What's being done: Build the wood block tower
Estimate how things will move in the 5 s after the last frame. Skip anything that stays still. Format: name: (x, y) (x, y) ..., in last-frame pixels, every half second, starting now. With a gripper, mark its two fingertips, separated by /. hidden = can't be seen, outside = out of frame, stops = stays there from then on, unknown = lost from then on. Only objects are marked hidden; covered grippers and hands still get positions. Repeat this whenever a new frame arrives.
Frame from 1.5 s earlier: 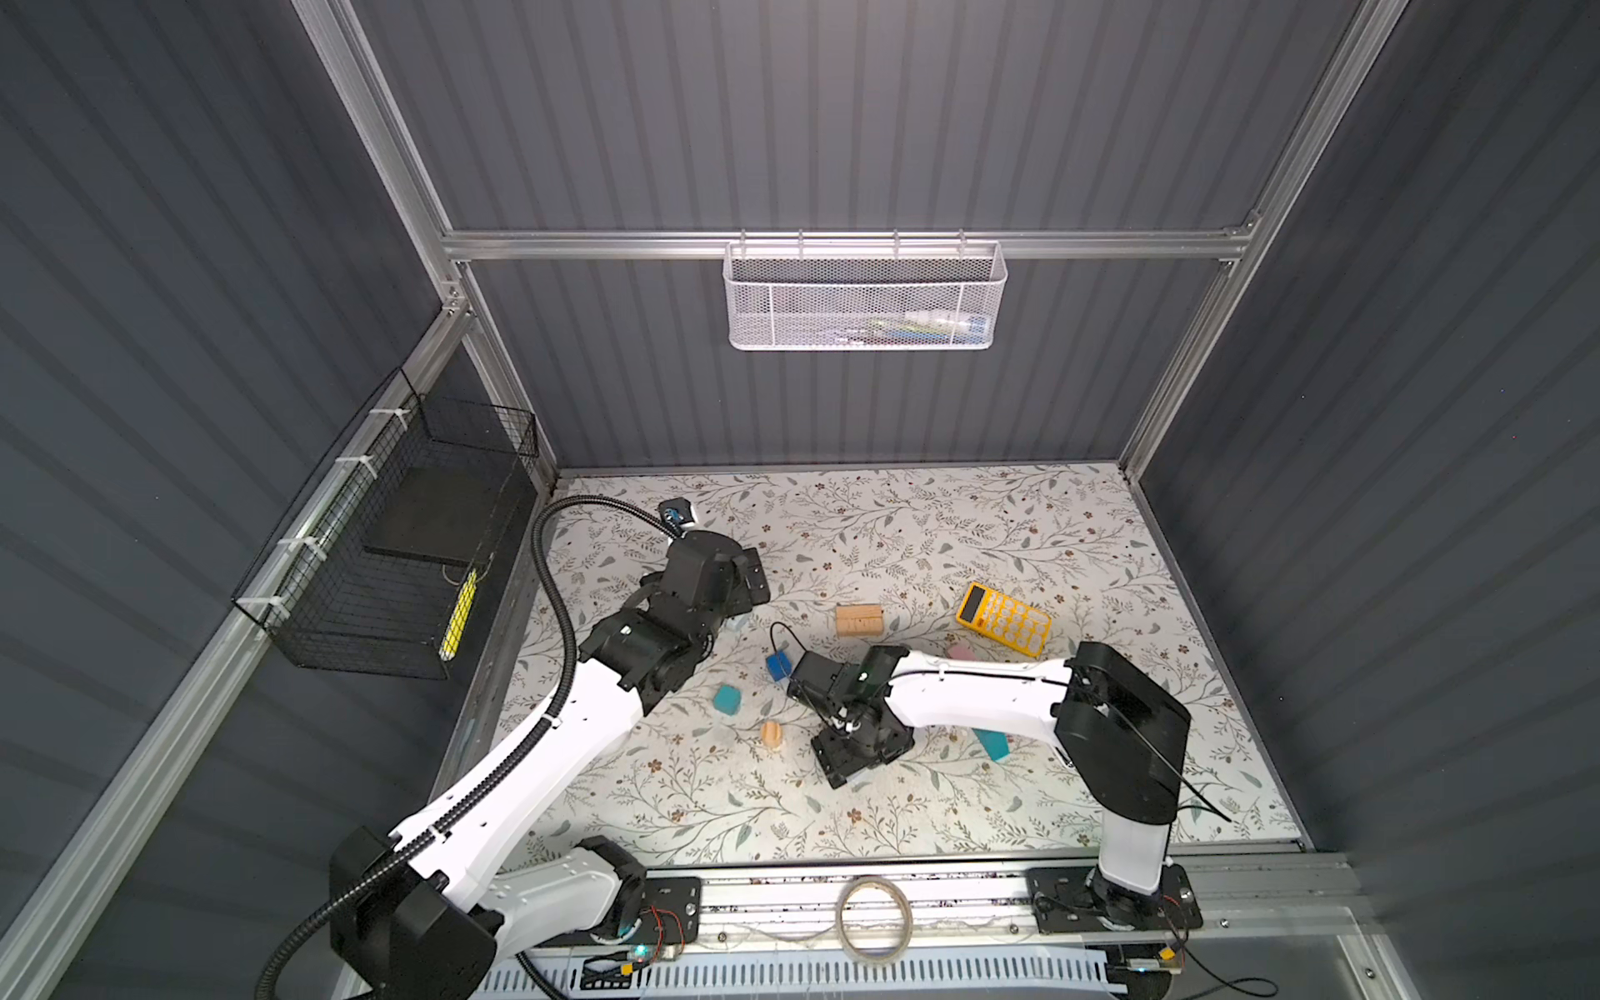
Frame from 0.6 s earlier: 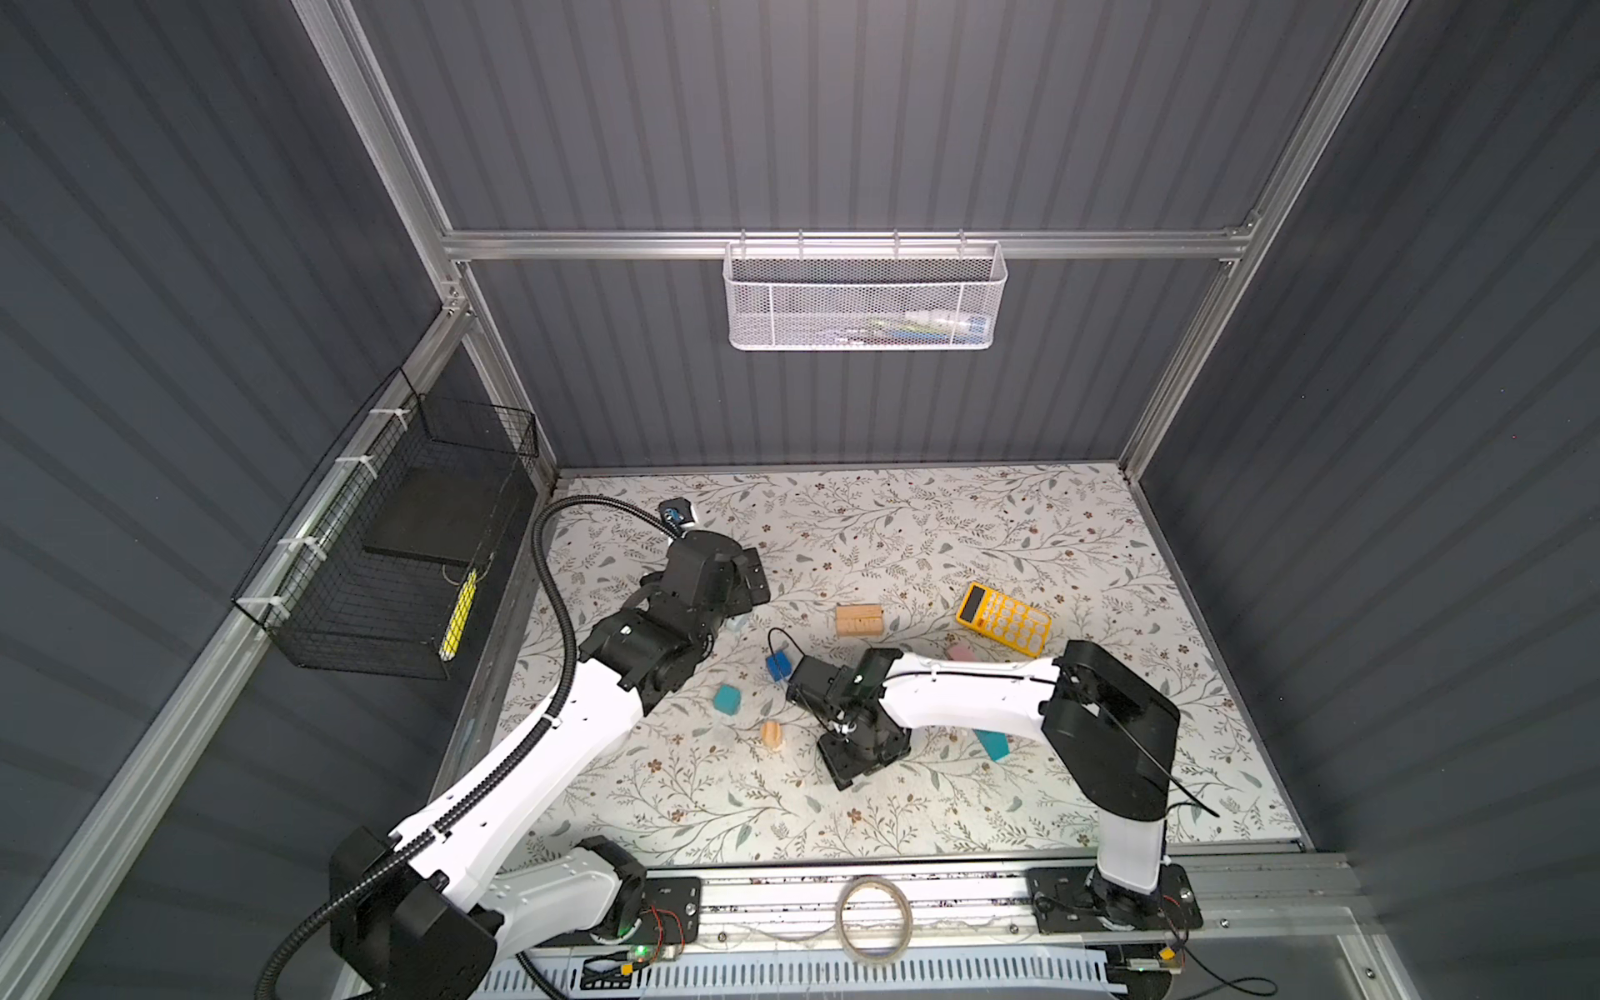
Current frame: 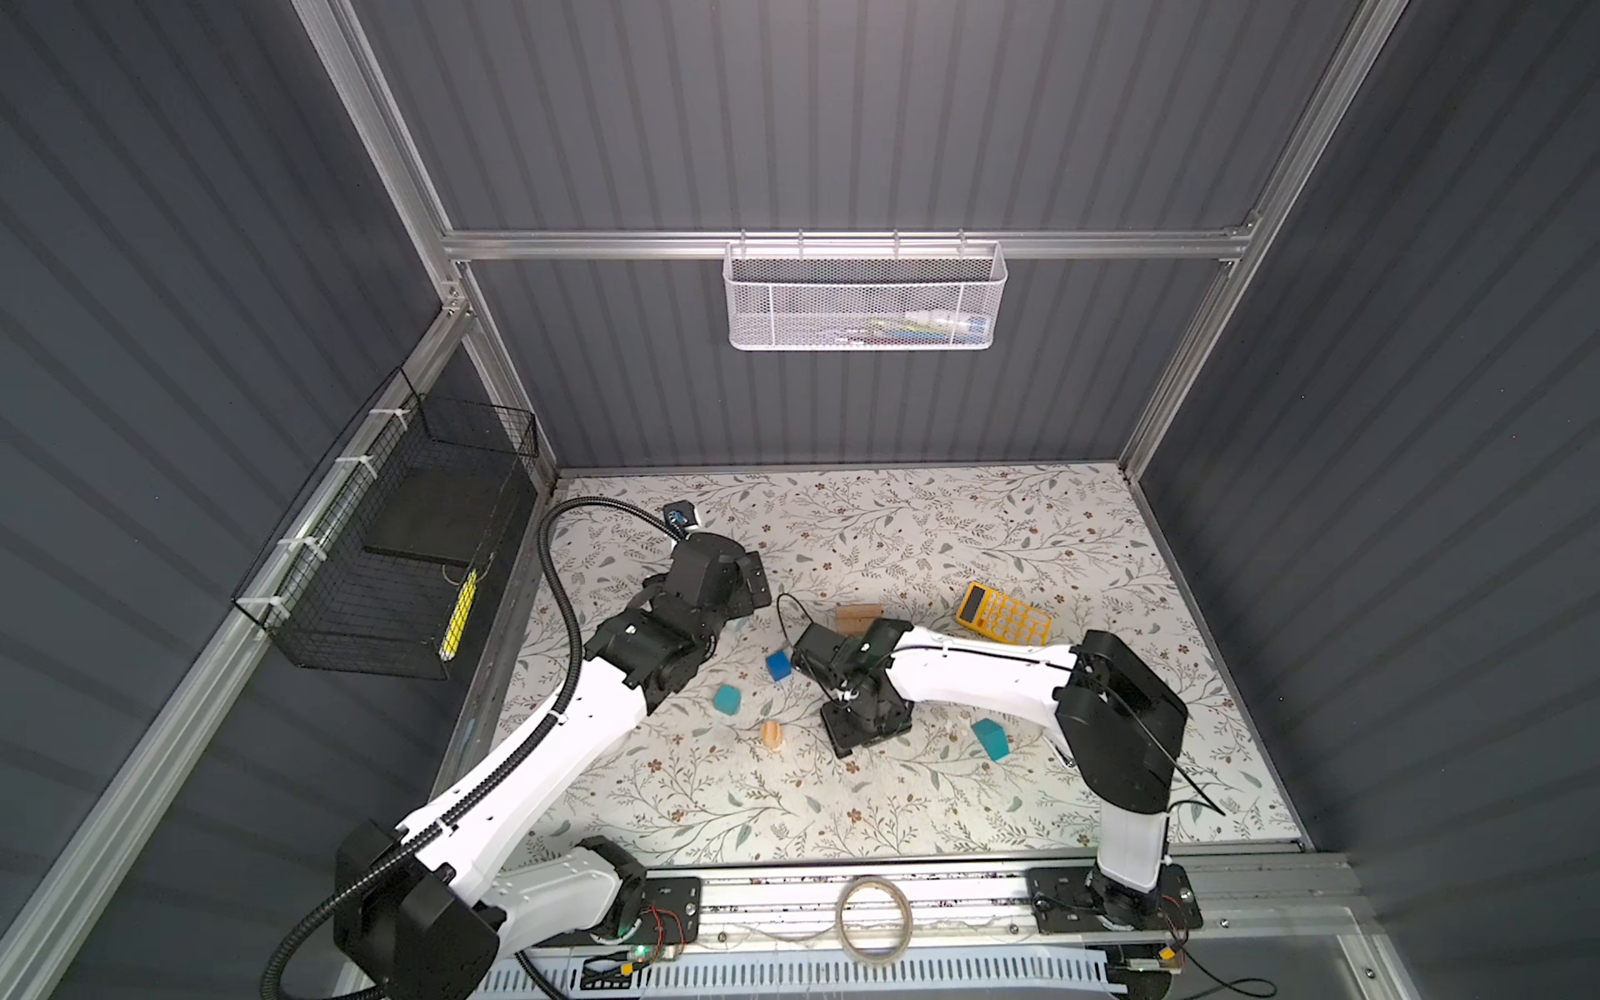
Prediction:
robot's right gripper: (841, 746)/(880, 731) (838, 654)/(879, 650) (841, 624)/(880, 623) stops

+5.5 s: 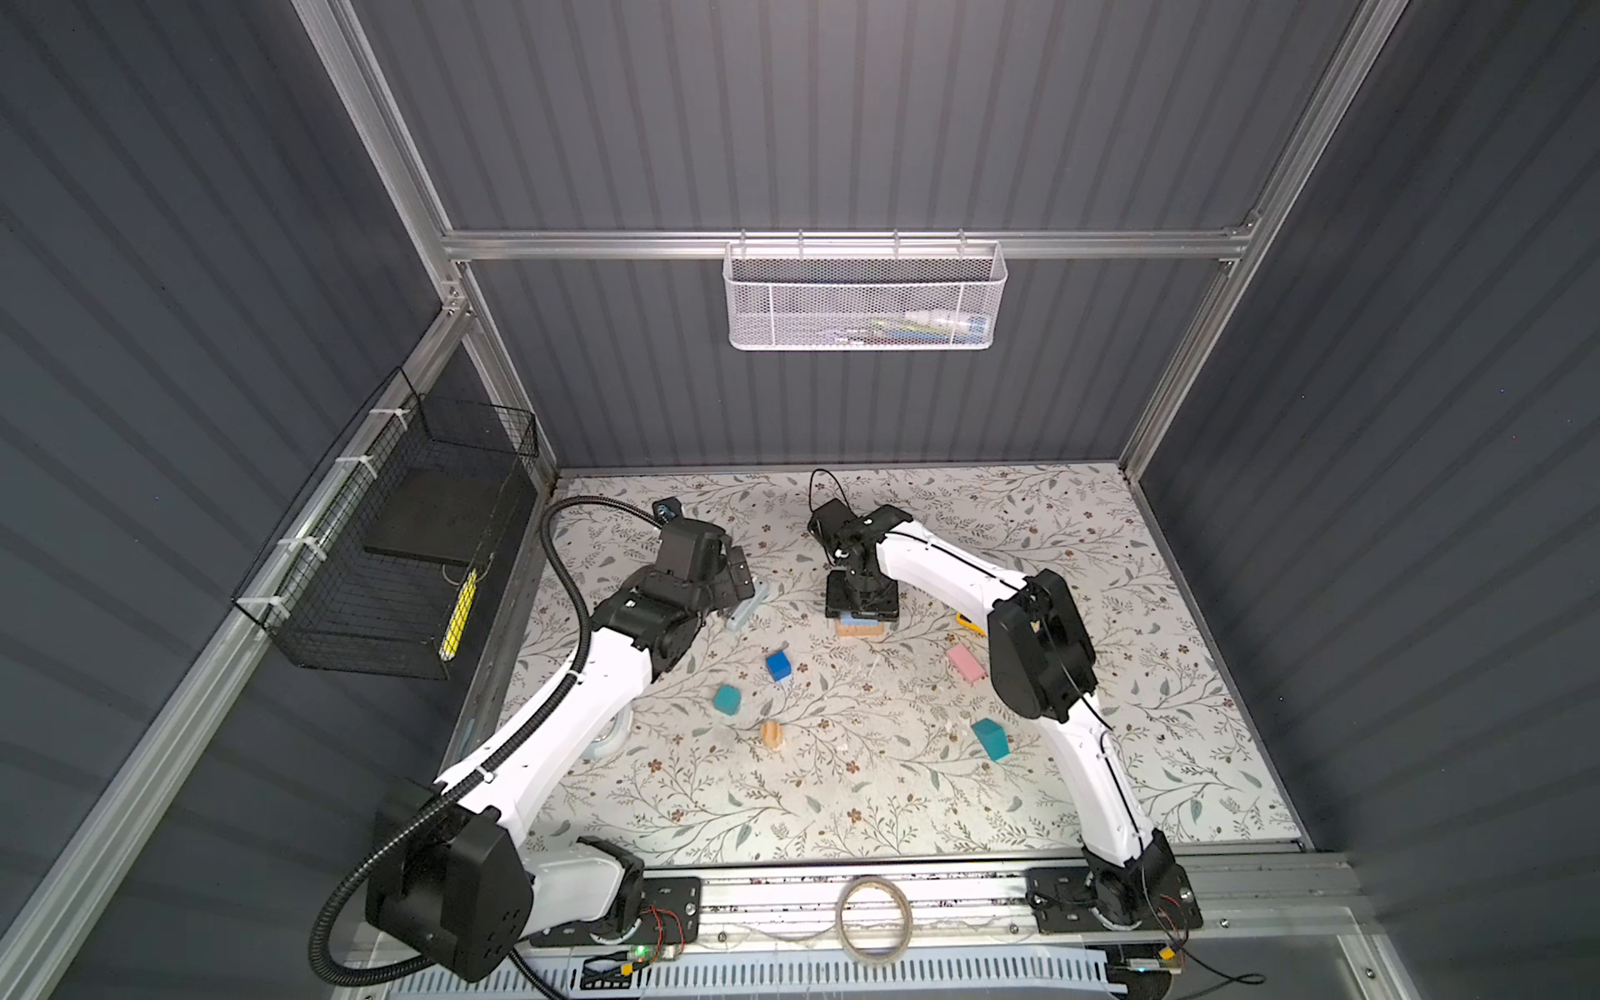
robot's left gripper: (671, 580)/(735, 562) (670, 580)/(734, 562) (671, 580)/(735, 562) (671, 580)/(735, 562) (672, 580)/(735, 562) (670, 580)/(734, 562) (673, 592)/(736, 575) (687, 604)/(748, 591) (695, 633)/(755, 618) (694, 666)/(757, 657) (692, 699)/(746, 700)
robot's right gripper: (838, 616)/(877, 618) (838, 616)/(878, 618) (838, 620)/(878, 621) (837, 620)/(878, 621) (836, 620)/(881, 620) (834, 591)/(888, 593) (866, 528)/(932, 536) (911, 504)/(973, 523) (934, 522)/(984, 545) (951, 520)/(986, 551) (940, 522)/(970, 552)

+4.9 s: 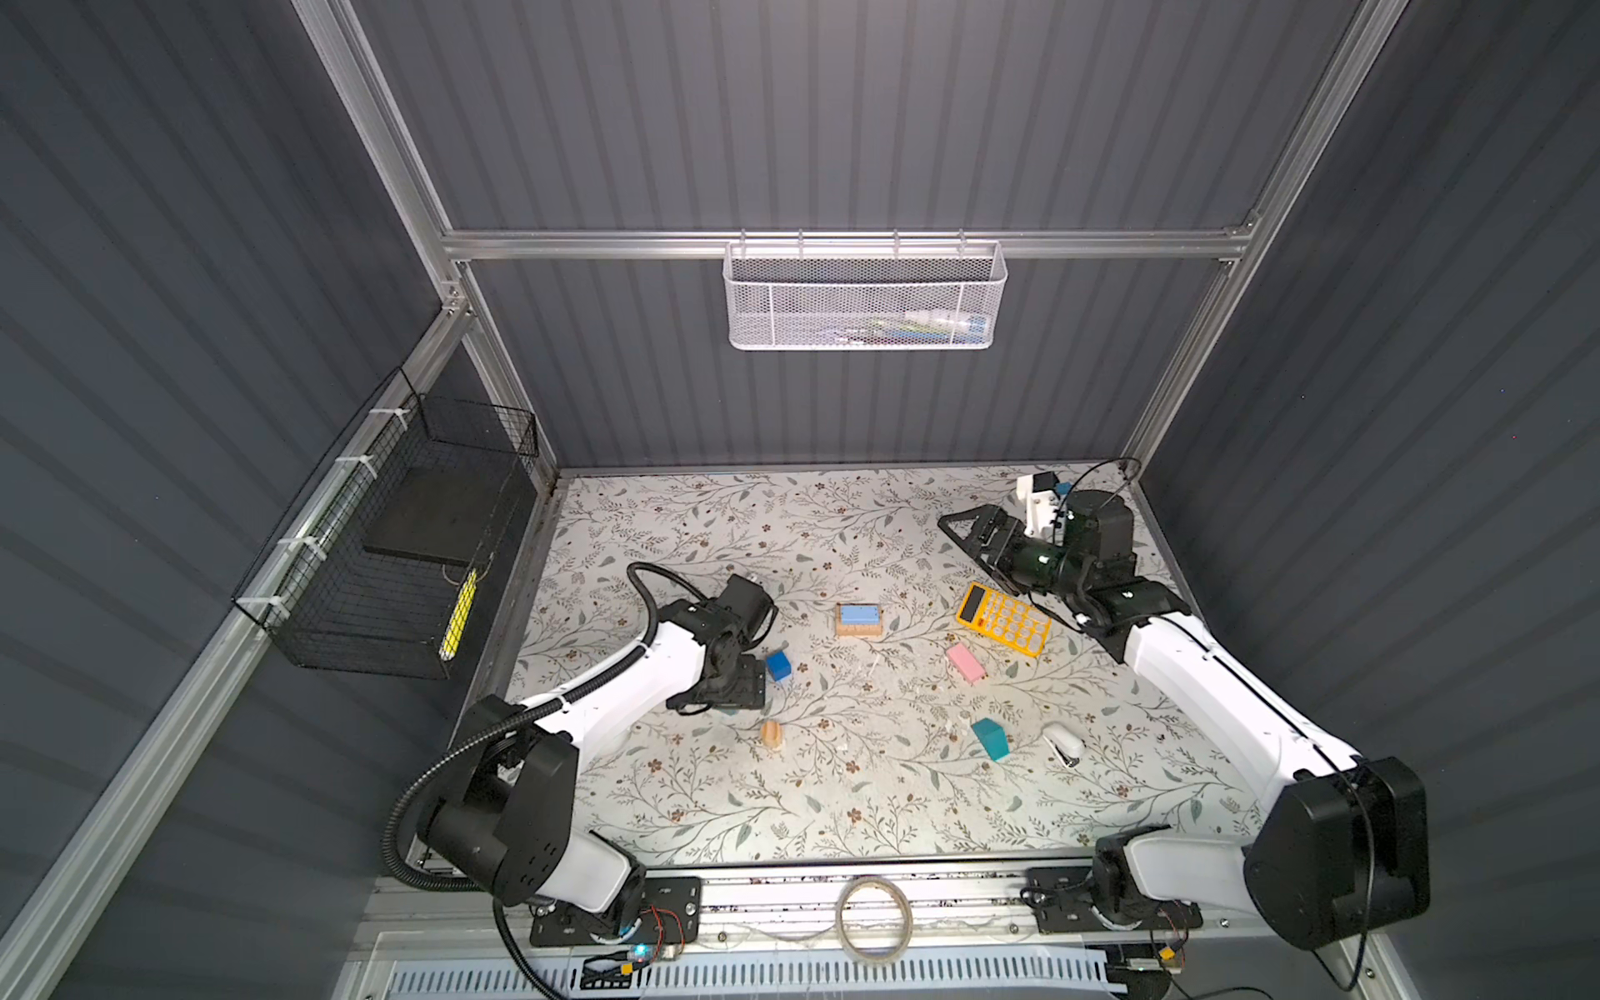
robot's left gripper: (692, 697)/(747, 697) (707, 702)/(744, 704) (721, 702)/(744, 704) (721, 703)/(745, 704) (724, 703)/(742, 704) (730, 668)/(749, 668) (789, 610)/(808, 610) (853, 607)/(871, 609) stops

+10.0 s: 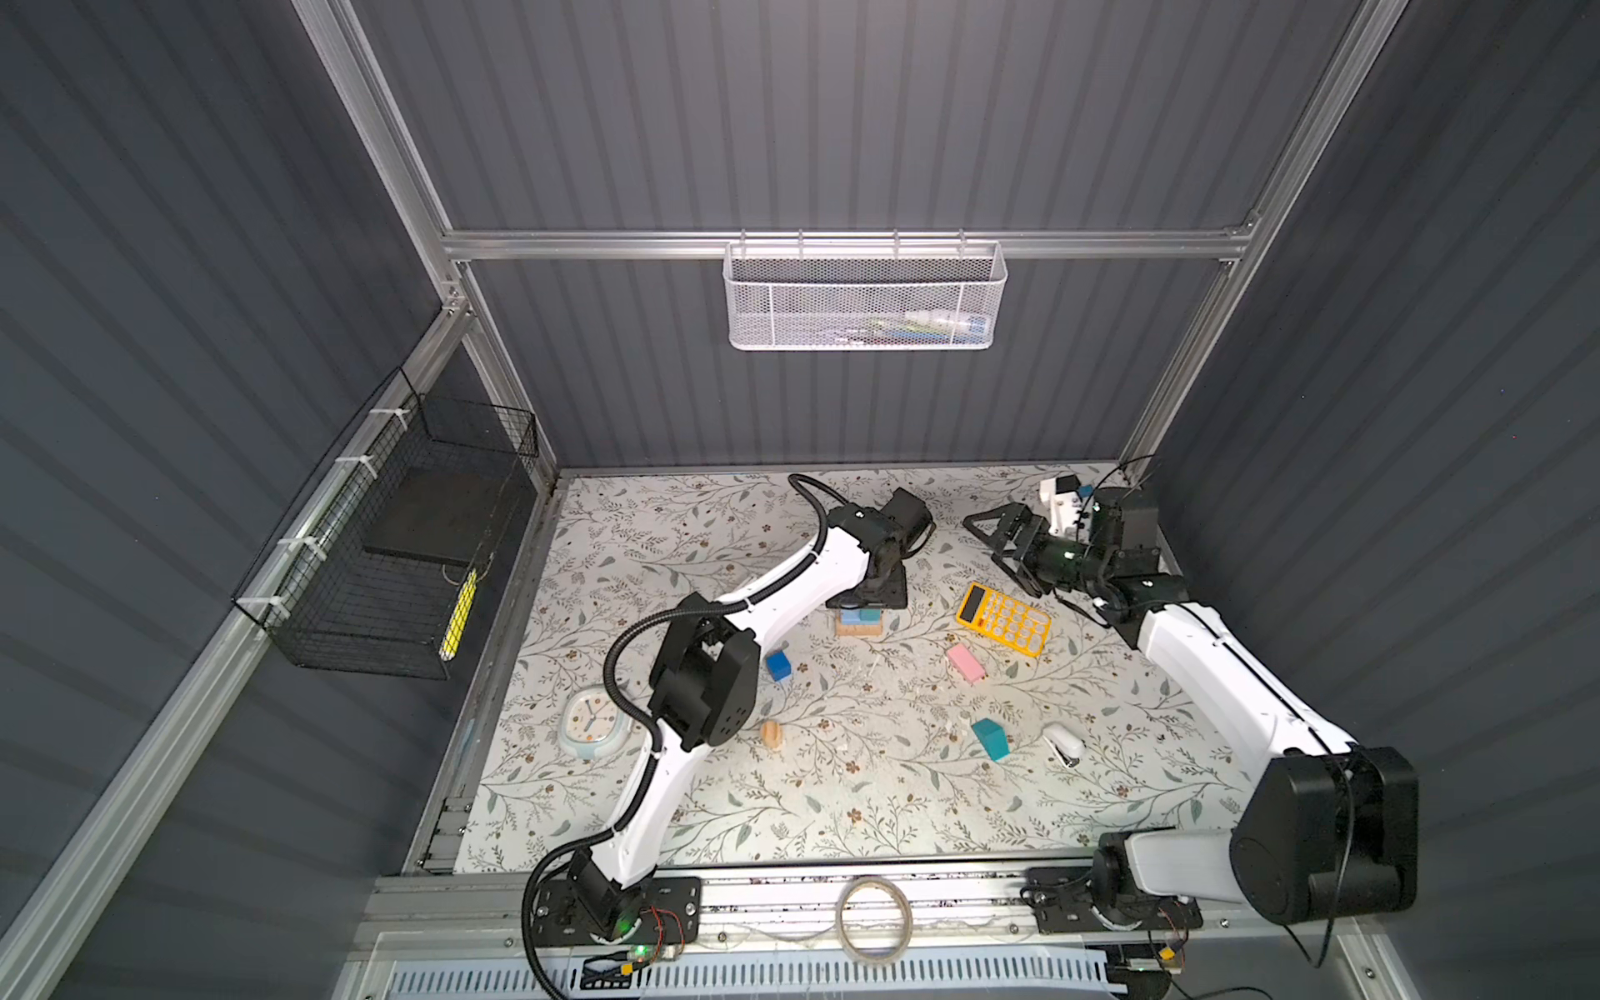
dark blue cube: (777, 665) (777, 665) (777, 665) (777, 665) (777, 665) (777, 665) (777, 665) (777, 665) (777, 665) (785, 652) (811, 607)
robot's left gripper: (843, 599)/(887, 600) (801, 600)/(849, 602) (740, 640)/(797, 637) (748, 656)/(797, 649) (761, 665)/(788, 661) (764, 665)/(789, 663) (765, 665)/(787, 663) (766, 663)/(788, 661) (769, 664)/(786, 662) (771, 658)/(788, 656) (805, 604)/(822, 602)

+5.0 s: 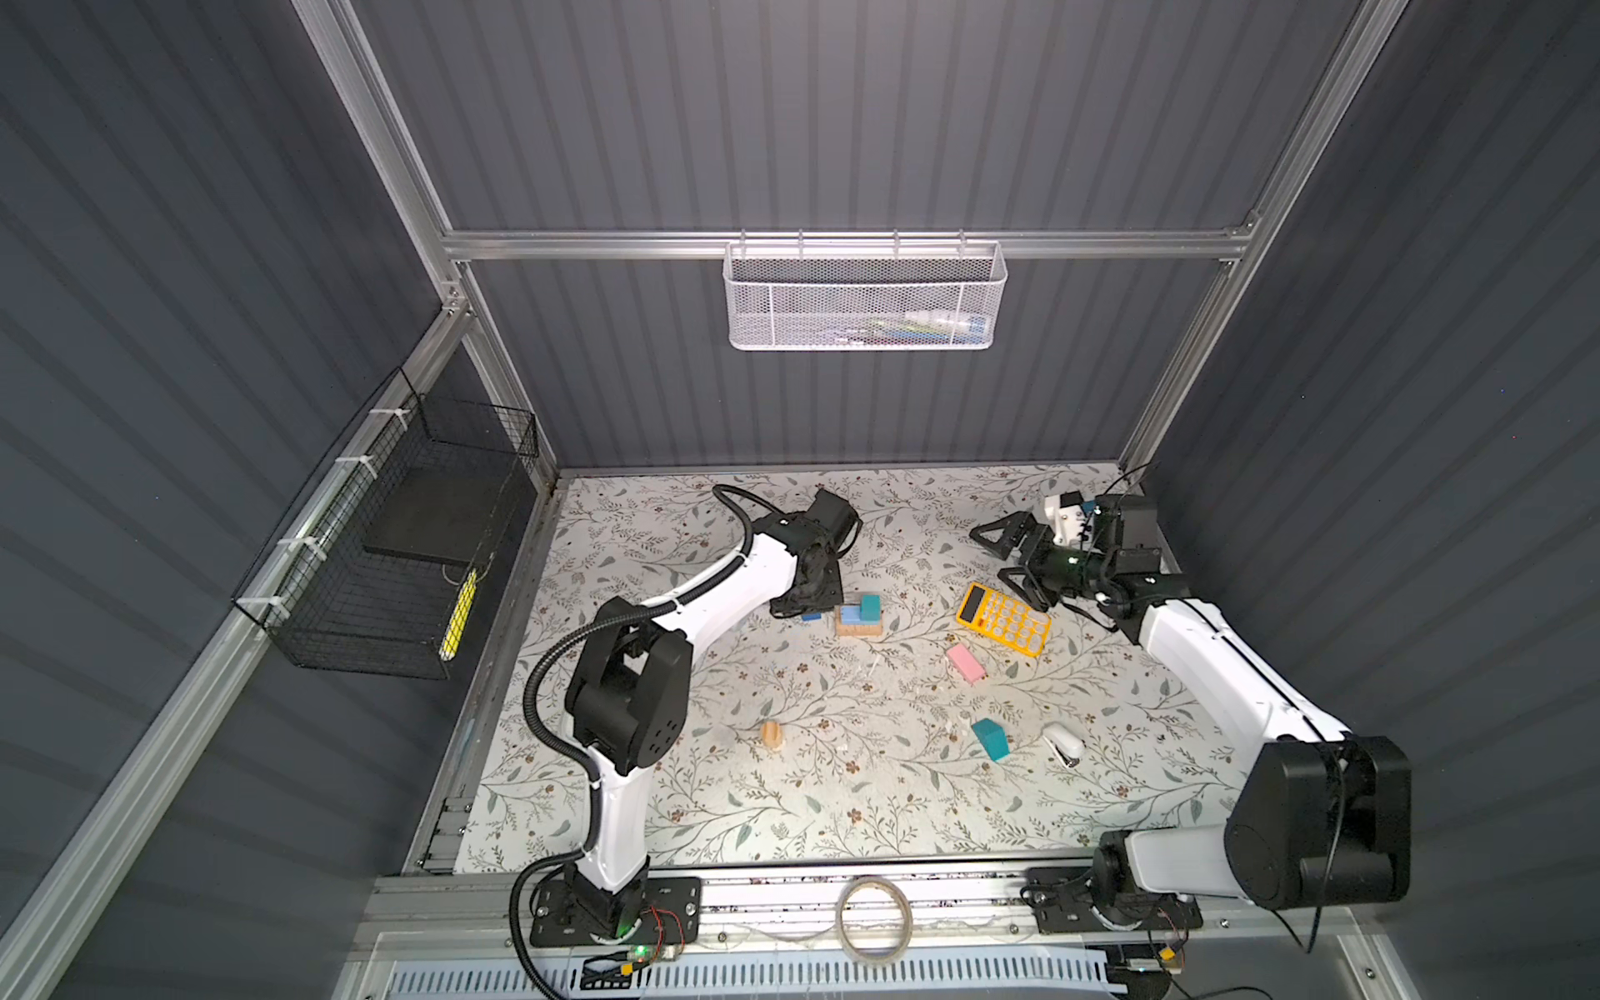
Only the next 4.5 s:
dark blue cube: (810, 607) (826, 606) (843, 605) stops
robot's left gripper: (803, 605)/(820, 603) (824, 597)/(841, 595) (836, 602)/(853, 601) stops

